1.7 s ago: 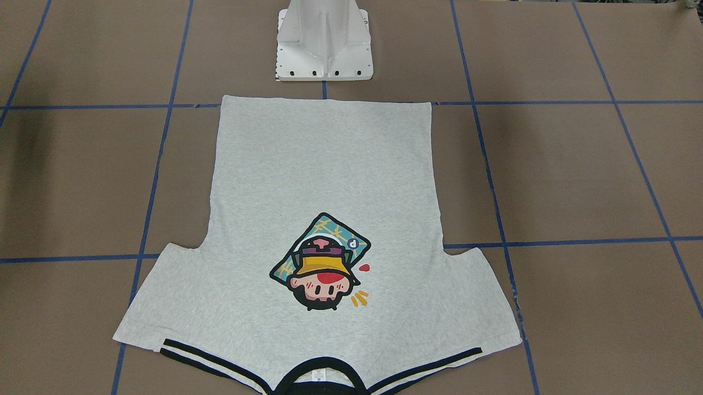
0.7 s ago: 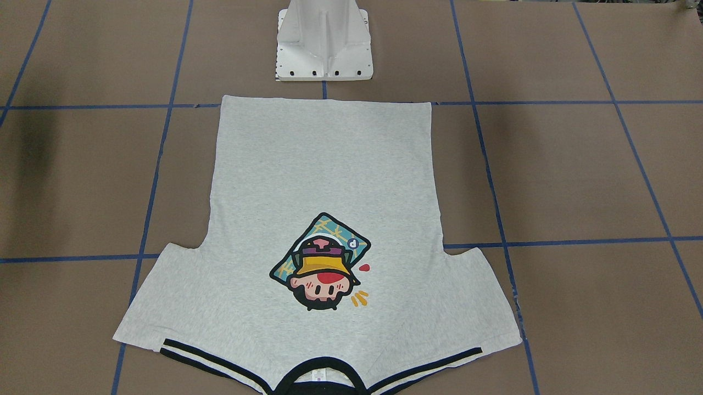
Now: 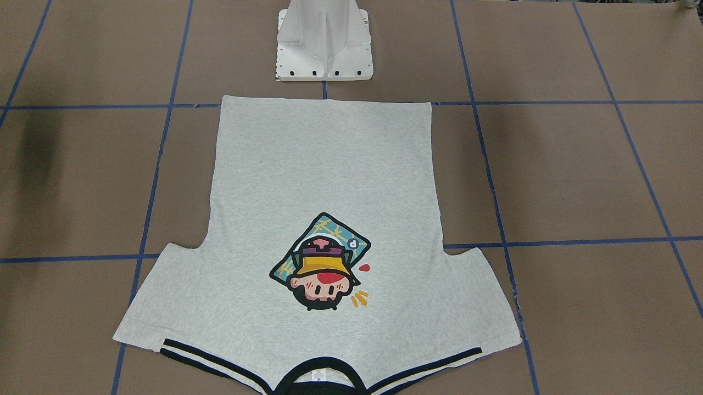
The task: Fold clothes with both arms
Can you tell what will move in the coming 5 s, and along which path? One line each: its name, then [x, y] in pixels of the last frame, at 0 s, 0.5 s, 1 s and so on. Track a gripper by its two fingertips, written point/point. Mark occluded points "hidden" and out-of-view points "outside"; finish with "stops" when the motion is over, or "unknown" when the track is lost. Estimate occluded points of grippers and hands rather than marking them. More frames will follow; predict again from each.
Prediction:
robot's right gripper: outside [52, 236]/[0, 252] [112, 293]/[65, 295] [129, 337]/[87, 332] [136, 345]/[100, 339] [129, 345]/[114, 342] [128, 341]/[128, 341] [208, 326]/[208, 326] [227, 344]/[227, 344] [225, 352]/[224, 352] [251, 346]/[220, 341]

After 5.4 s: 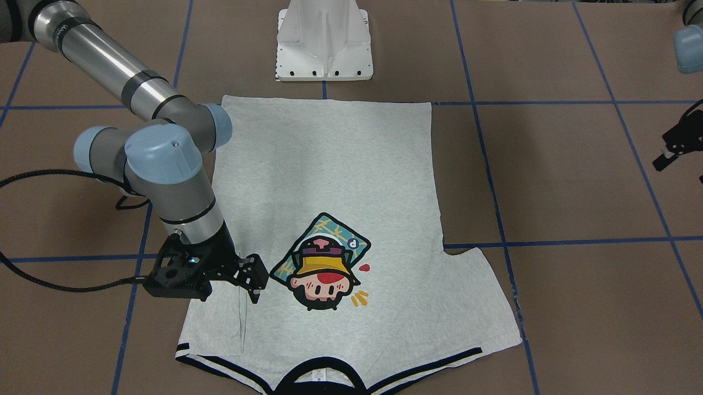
robot's left gripper: [700, 183]/[656, 169] [622, 219]/[581, 207] [563, 292]/[524, 289] [536, 332]/[502, 333] [533, 333]/[503, 334] [527, 330]/[501, 331] [520, 331]/[509, 332] [516, 335]/[516, 335] [491, 340]/[491, 340] [441, 331]/[440, 331] [428, 341]/[427, 342]
robot's right gripper: [255, 300]/[209, 298] [264, 242]/[219, 243] [265, 231]/[222, 231] [265, 226]/[222, 227] [266, 224]/[223, 225] [267, 223]/[225, 225] [269, 223]/[226, 226] [268, 224]/[226, 227] [267, 224]/[224, 227] [261, 227]/[219, 228] [258, 228]/[216, 229]

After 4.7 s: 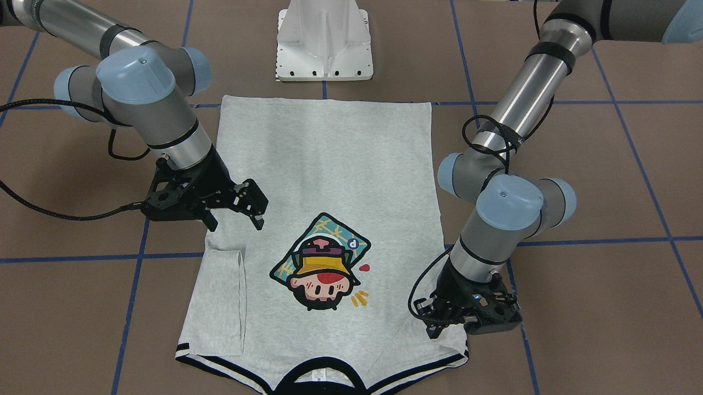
robot's left gripper: [432, 335]/[432, 335] [428, 343]/[427, 343] [418, 342]/[416, 342] [417, 335]/[392, 337] [401, 281]/[374, 280] [408, 218]/[382, 212] [406, 209]/[380, 202] stops
robot's right gripper: [260, 227]/[217, 229] [258, 228]/[216, 229] [257, 229]/[215, 230] [259, 230]/[217, 230] [281, 209]/[242, 206] [269, 136]/[235, 129] [253, 99]/[228, 88] [238, 102]/[215, 88] [241, 103]/[221, 90] [238, 106]/[220, 94] [234, 105]/[222, 97]

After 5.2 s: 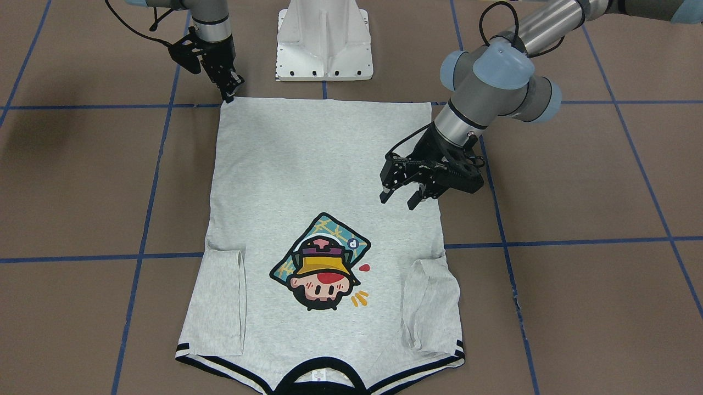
robot's left gripper: [408, 209]/[382, 202] [415, 197]/[389, 191] [412, 160]/[387, 157] [420, 126]/[397, 126] [428, 115]/[407, 118] [429, 106]/[409, 111] [429, 104]/[410, 109] [429, 106]/[412, 110] [428, 104]/[411, 108] [426, 104]/[412, 107] [421, 104]/[417, 106]
robot's right gripper: [230, 103]/[227, 101] [231, 98]/[231, 98] [223, 93]/[223, 93] stops

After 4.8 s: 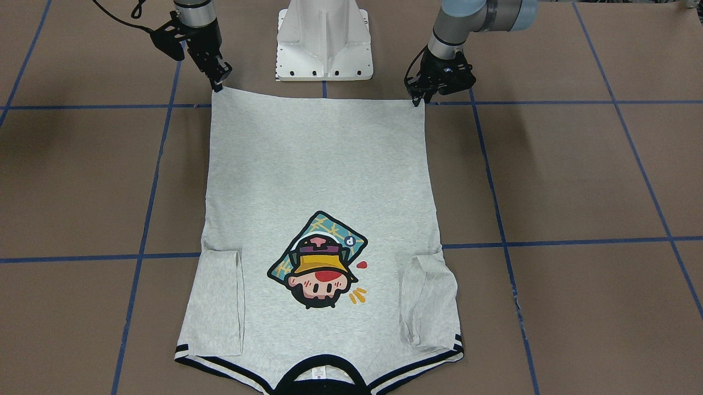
grey printed T-shirt: [320, 245] [320, 242] [324, 227] [327, 226] [329, 244] [330, 262] [333, 269] [334, 273] stops
robot's left gripper: [425, 103]/[413, 107] [417, 101]/[416, 102] [408, 72]/[408, 72] [407, 52]/[407, 52] [429, 114]/[429, 114] [459, 197]/[458, 197] [474, 246]/[474, 246] [469, 275]/[469, 275] [472, 289]/[471, 289] stops
robot's right gripper: [218, 92]/[218, 91] [219, 91]/[219, 91] [221, 85]/[220, 85] [216, 69]/[216, 69] [222, 123]/[221, 122] [198, 203]/[197, 203] [201, 255]/[201, 254] [209, 282]/[209, 282] [207, 298]/[206, 298] [200, 304]/[199, 303] [201, 306]/[200, 305]

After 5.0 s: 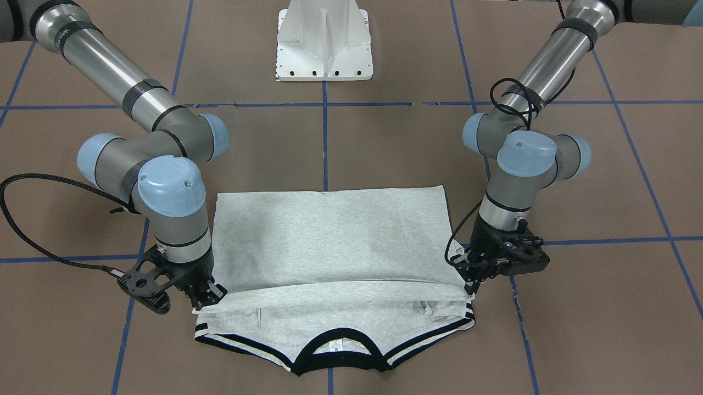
grey printed T-shirt: [335, 275] [335, 275] [335, 275] [335, 275] [335, 275] [335, 275] [335, 275] [335, 274] [333, 270] [302, 229] [283, 189]
robot's left gripper: [470, 293]/[469, 293] [489, 300]/[478, 302] [488, 299]/[476, 301] [475, 291]/[463, 291] [471, 288]/[459, 288] [472, 288]/[459, 288] [472, 289]/[459, 288] [471, 288]/[458, 287] [471, 287]/[457, 287] [464, 266]/[449, 264] [439, 196]/[414, 189]
robot's right gripper: [200, 306]/[199, 305] [206, 318]/[190, 308] [219, 292]/[198, 281] [220, 223]/[200, 211] [223, 201]/[206, 187] [232, 202]/[215, 189] [233, 208]/[218, 196] [228, 204]/[225, 201] [226, 193]/[225, 193] [211, 139]/[210, 139] [220, 63]/[219, 62]

